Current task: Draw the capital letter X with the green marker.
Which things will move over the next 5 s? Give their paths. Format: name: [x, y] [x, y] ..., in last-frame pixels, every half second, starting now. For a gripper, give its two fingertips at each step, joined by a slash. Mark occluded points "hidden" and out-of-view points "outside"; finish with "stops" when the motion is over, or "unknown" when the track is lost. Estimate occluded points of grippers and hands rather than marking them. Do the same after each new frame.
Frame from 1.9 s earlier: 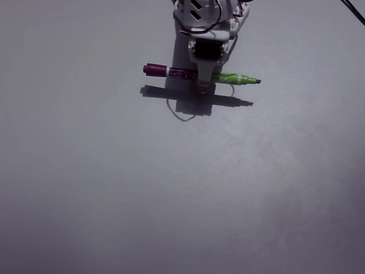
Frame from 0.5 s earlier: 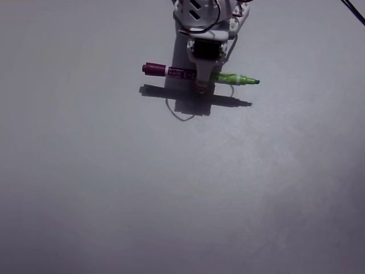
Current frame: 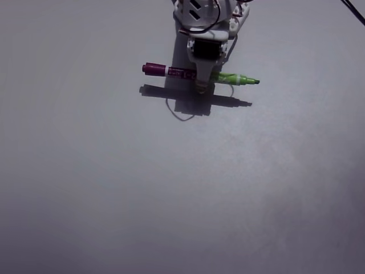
green and purple double-ended marker: [199, 75] [199, 75] [199, 75] [205, 77] [209, 87] [176, 92] [142, 136] [136, 170] [135, 190] [94, 186] [103, 188]
white robot gripper: [201, 93]/[201, 92] [201, 93]/[201, 92] [200, 93]/[201, 92] [209, 93]/[212, 92] [211, 106]/[218, 106] [172, 122]/[182, 120] [130, 164]/[142, 161] [124, 195]/[134, 194] [121, 213]/[132, 214] [77, 208]/[88, 208] [87, 209]/[98, 210]

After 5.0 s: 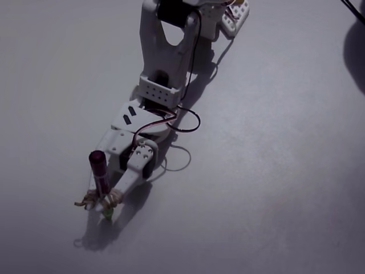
green and purple double-ended marker: [103, 188] [121, 181] [136, 186] [132, 197] [107, 180] [115, 151] [175, 121] [235, 91] [238, 87] [226, 90] [213, 91]
white robot gripper: [87, 209]/[98, 210] [107, 203]/[117, 203] [122, 208]/[133, 209] [119, 219]/[129, 219] [92, 200]/[103, 201] [102, 169]/[114, 170] [170, 137]/[178, 138] [238, 105]/[242, 106] [242, 102]/[245, 102] [231, 106]/[233, 105] [218, 108]/[220, 107]

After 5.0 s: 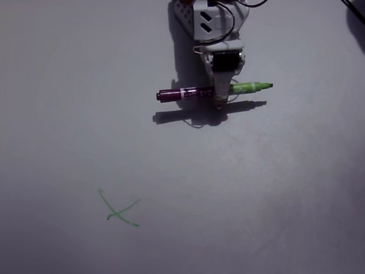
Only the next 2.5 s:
green and purple double-ended marker: [213, 91] [205, 85] [203, 80] stops
white robot gripper: [218, 108]/[220, 107] [210, 102]/[211, 101] [207, 96]/[208, 95] [206, 96]/[207, 94] stops

